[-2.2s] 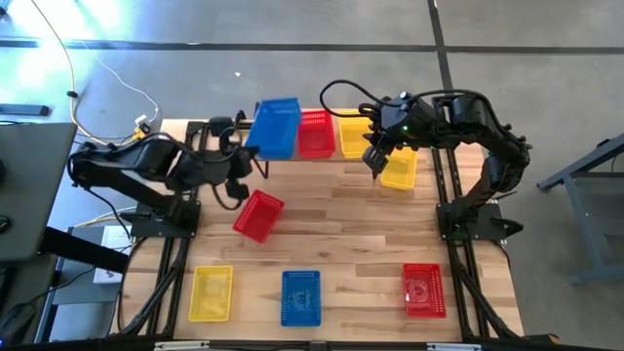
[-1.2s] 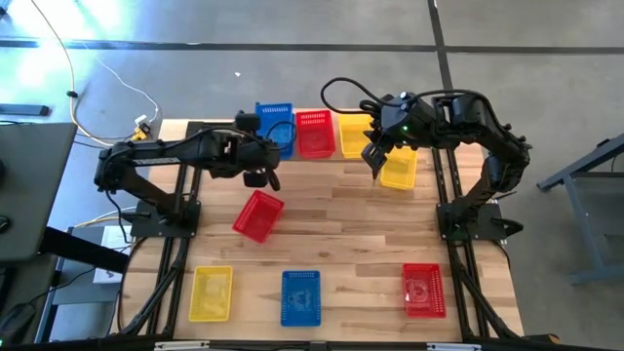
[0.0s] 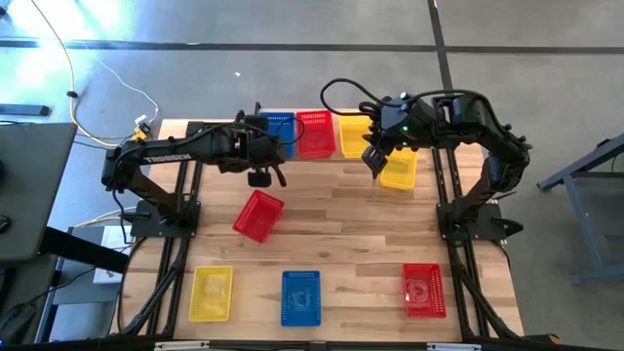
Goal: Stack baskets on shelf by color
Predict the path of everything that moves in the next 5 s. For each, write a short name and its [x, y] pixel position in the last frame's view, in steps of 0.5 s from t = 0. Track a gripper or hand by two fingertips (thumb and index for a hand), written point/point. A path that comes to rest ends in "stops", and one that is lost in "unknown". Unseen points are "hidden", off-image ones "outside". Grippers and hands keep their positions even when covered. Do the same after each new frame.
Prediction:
yellow plastic basket: [399, 167] [399, 167] [399, 167] [399, 167] [399, 167] [399, 167] [397, 167] [400, 166] [400, 167] [406, 171] [418, 170]
robot's left gripper: [269, 144]/[269, 149] [267, 148]/[268, 157] [253, 139]/[255, 147] [251, 136]/[254, 145] [251, 136]/[254, 144] [251, 136]/[254, 144] stops
robot's right gripper: [364, 137]/[368, 131] [363, 152]/[367, 147] [372, 172]/[376, 166] [397, 188]/[400, 183] [393, 199]/[395, 192] [396, 194]/[397, 188] [399, 189]/[401, 183] [400, 188]/[401, 182] [403, 187]/[403, 186] [409, 197]/[409, 197] [412, 197]/[412, 197]

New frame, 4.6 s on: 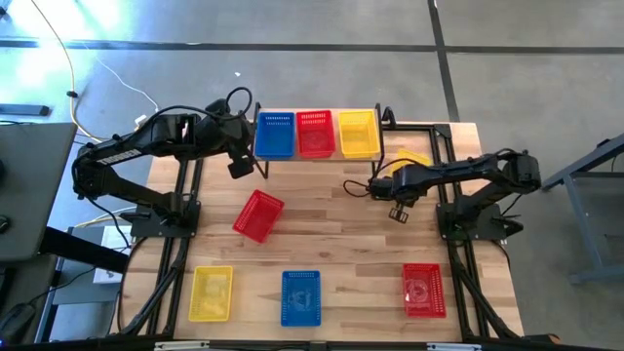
yellow plastic basket: [408, 172] [420, 170] [422, 139] [400, 88] [376, 98] [362, 120] [363, 120] [362, 121] [362, 123] [360, 127] [359, 128]
robot's right gripper: [408, 197]/[408, 197] [414, 195]/[414, 195] [410, 169]/[410, 169] [395, 124]/[395, 124] [374, 132]/[374, 132] [369, 146]/[369, 146] [372, 147]/[372, 147] [372, 145]/[372, 145] [372, 147]/[372, 147] [370, 151]/[370, 151] [368, 147]/[368, 142]

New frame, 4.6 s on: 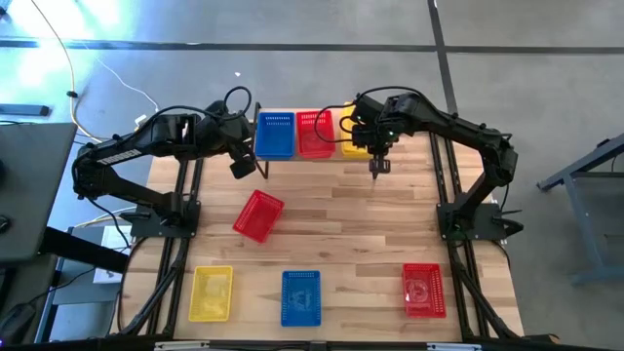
red plastic basket: [258, 215] [258, 215] [258, 215] [258, 215] [258, 215] [258, 215] [258, 215] [258, 215] [263, 217] [289, 197] [302, 152]
robot's left gripper: [249, 132]/[253, 140] [249, 132]/[253, 140] [252, 138]/[256, 145] [258, 174]/[259, 182] [251, 213]/[250, 220] [249, 232]/[246, 239] [251, 236]/[248, 243] [251, 234]/[250, 240] [261, 241]/[261, 241] [293, 219]/[293, 219] [308, 169]/[308, 169]
robot's right gripper: [370, 151]/[370, 151] [368, 148]/[369, 142] [369, 152]/[370, 146] [364, 161]/[366, 155] [362, 175]/[365, 170] [361, 189]/[363, 183] [361, 193]/[363, 187] [360, 195]/[363, 189] [360, 193]/[363, 187] [360, 181]/[365, 176] [360, 174]/[365, 170]

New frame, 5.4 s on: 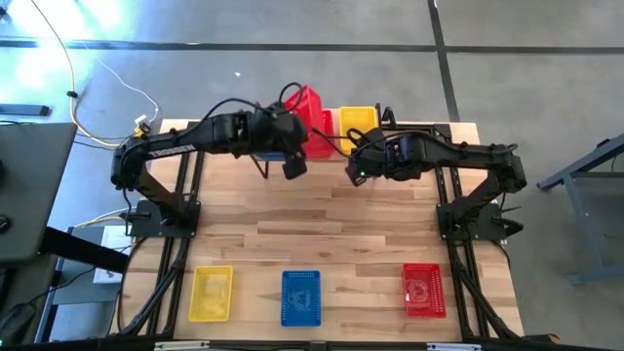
red plastic basket: [302, 115] [309, 119] [313, 123] [313, 126] [314, 129] stops
robot's left gripper: [307, 140]/[307, 140] [312, 144]/[312, 144] [313, 145]/[313, 147] [311, 140]/[312, 144] [302, 140]/[303, 146] [284, 171]/[284, 177] [265, 203]/[266, 208] [262, 210]/[263, 215] stops
robot's right gripper: [367, 157]/[373, 153] [367, 155]/[373, 152] [367, 155]/[373, 152] [367, 155]/[373, 152] [364, 172]/[370, 168] [365, 201]/[369, 196] [378, 229]/[382, 223] [392, 248]/[397, 243] [413, 268]/[419, 264] [431, 280]/[438, 278] [437, 291]/[444, 289]

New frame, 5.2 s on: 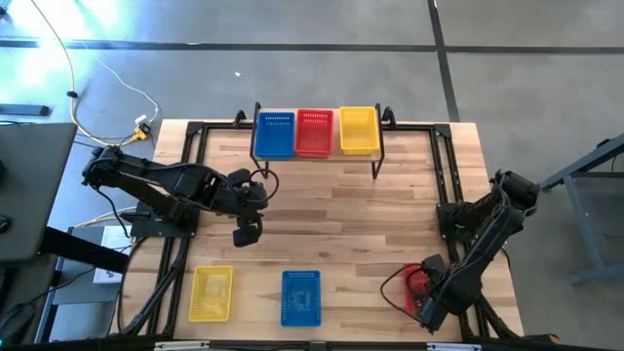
red plastic basket: [425, 290] [421, 294] [393, 272] [360, 243] [339, 220] [321, 198] [311, 191] [303, 188] [297, 185] [293, 180] [294, 174]
robot's left gripper: [262, 210]/[263, 215] [262, 210]/[263, 215] [272, 212]/[273, 217] [276, 216]/[277, 224] [290, 229]/[288, 239] [297, 226]/[296, 235] [299, 218]/[298, 227] [295, 207]/[294, 216] [294, 202]/[294, 209] [293, 203]/[293, 204] [294, 203]/[294, 203]
robot's right gripper: [440, 291]/[446, 289] [438, 295]/[442, 294] [406, 278]/[407, 278] [378, 243]/[378, 243] [352, 216]/[352, 216] [334, 196]/[334, 196] [327, 191]/[327, 191] [318, 191]/[318, 191] [313, 194]/[313, 194] [310, 196]/[310, 196] [309, 186]/[315, 183]

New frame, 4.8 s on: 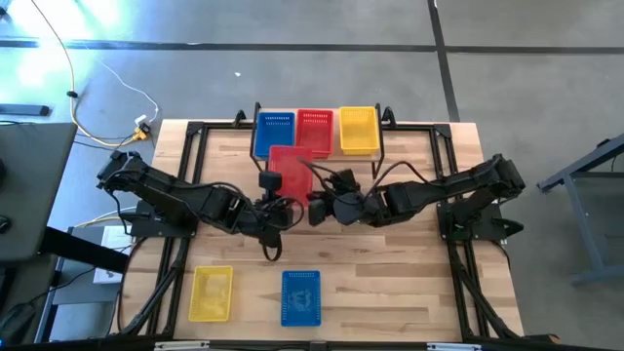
red plastic basket: [291, 175] [300, 171] [310, 146] [313, 127] [312, 123] [311, 121] [310, 120] [312, 123] stops
human hand: outside outside outside outside outside outside outside outside [244, 346]/[235, 340] [242, 337]/[234, 331] [242, 326]/[235, 319]
robot's left gripper: [293, 202]/[293, 202] [302, 197]/[302, 197] [313, 171]/[313, 171] [314, 149]/[314, 149] [312, 146]/[312, 146] [314, 148]/[314, 148] [313, 141]/[313, 142] [313, 138]/[313, 145] [311, 112]/[313, 120] [305, 97]/[307, 104] [300, 95]/[303, 102]
robot's right gripper: [308, 194]/[312, 193] [318, 168]/[325, 163] [330, 145]/[337, 139] [335, 133]/[342, 128] [339, 123]/[346, 118] [342, 116]/[349, 111] [342, 116]/[349, 111] [342, 116]/[349, 111] [342, 116]/[349, 111] [342, 118]/[349, 112] [344, 121]/[351, 115]

